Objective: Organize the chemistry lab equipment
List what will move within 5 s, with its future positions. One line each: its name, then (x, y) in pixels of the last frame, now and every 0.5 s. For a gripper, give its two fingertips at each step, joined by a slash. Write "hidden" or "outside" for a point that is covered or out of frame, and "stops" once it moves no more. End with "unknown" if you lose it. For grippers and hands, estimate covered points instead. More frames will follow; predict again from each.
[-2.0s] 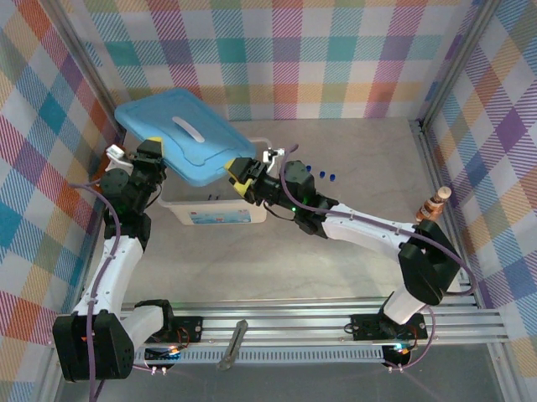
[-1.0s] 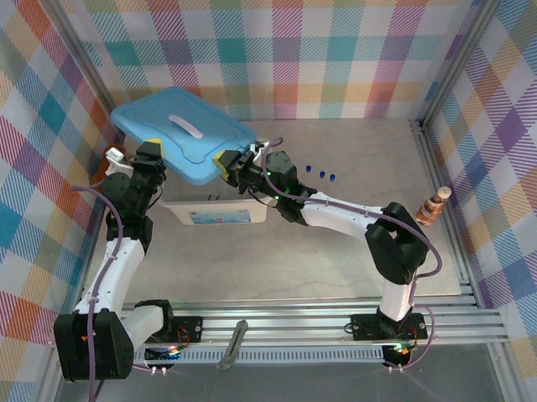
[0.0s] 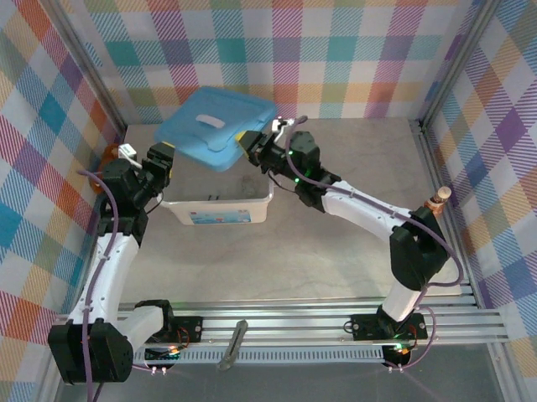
blue plastic lid: (216, 127) (233, 122) (223, 128) (216, 147) (214, 154) (213, 157) (211, 159) (213, 160) (215, 160) (218, 161) (219, 169)
robot's left gripper: (170, 160)/(173, 147) (153, 175)/(158, 161) (146, 182)/(151, 168) (145, 193)/(149, 179) (145, 193)/(149, 180) (144, 190)/(149, 177) (146, 180)/(150, 168) (177, 170)/(183, 160) (181, 168)/(187, 157) (181, 167)/(187, 157) (185, 169)/(192, 159)
robot's right gripper: (238, 136)/(239, 139) (266, 121)/(266, 123) (260, 131)/(260, 134) (256, 141)/(256, 144) (252, 145)/(252, 148) (251, 148)/(251, 151) (251, 151)/(252, 154) (256, 153)/(257, 157) (258, 153)/(261, 163) (262, 146)/(270, 157) (270, 154)/(281, 164)

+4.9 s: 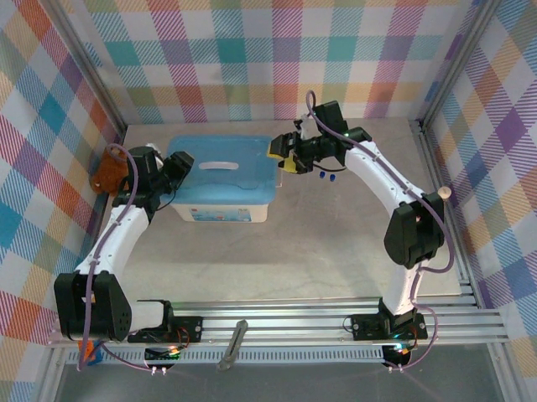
robot's left gripper: (185, 170)/(191, 159) (185, 170)/(192, 159) (185, 172)/(192, 163) (159, 154)/(170, 144) (135, 171)/(151, 155) (148, 178)/(164, 161) (155, 177)/(169, 160) (157, 176)/(169, 161) (159, 174)/(167, 162) (161, 171)/(171, 161) (164, 172)/(176, 164)
robot's right gripper: (269, 154)/(280, 164) (258, 161)/(271, 168) (250, 174)/(265, 179) (255, 163)/(273, 166) (264, 166)/(287, 169) (267, 172)/(289, 176) (267, 175)/(288, 179) (262, 173)/(281, 178) (265, 171)/(279, 175) (263, 170)/(277, 173) (263, 170)/(276, 171)

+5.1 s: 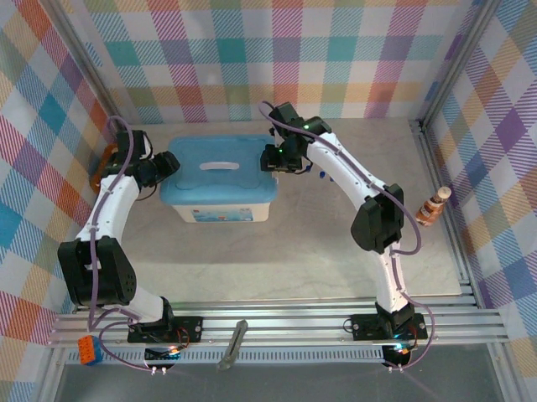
blue plastic lid: (220, 169) (227, 163) (232, 156) stops
white plastic storage bin: (220, 180) (227, 174) (232, 167) stops
robot's left gripper: (164, 173)/(176, 164) (170, 167)/(183, 159) (179, 158)/(192, 150) (179, 155)/(196, 145) (170, 155)/(193, 140) (152, 157)/(177, 141) (150, 178)/(180, 167) (162, 200)/(192, 193) (174, 212)/(204, 210) (172, 206)/(203, 206) (178, 205)/(208, 208)
robot's right gripper: (264, 169)/(275, 170) (268, 165)/(281, 165) (275, 153)/(287, 154) (273, 153)/(288, 155) (276, 148)/(299, 152) (308, 139)/(336, 142) (356, 161)/(385, 168) (363, 187)/(392, 194) (358, 204)/(386, 208) (357, 204)/(384, 206) (352, 203)/(379, 202)

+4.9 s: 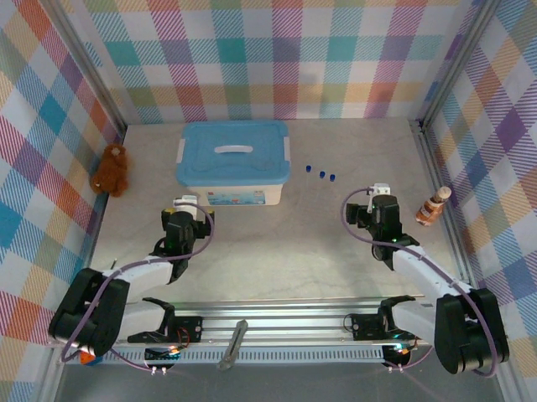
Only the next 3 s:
robot's left gripper: (176, 209)/(206, 211) (174, 199)/(204, 201) (172, 201)/(201, 200) (169, 198)/(197, 196) (171, 198)/(199, 196) (177, 197)/(204, 198) (178, 197)/(205, 198)
robot's right gripper: (354, 205)/(381, 205) (351, 198)/(377, 196) stops

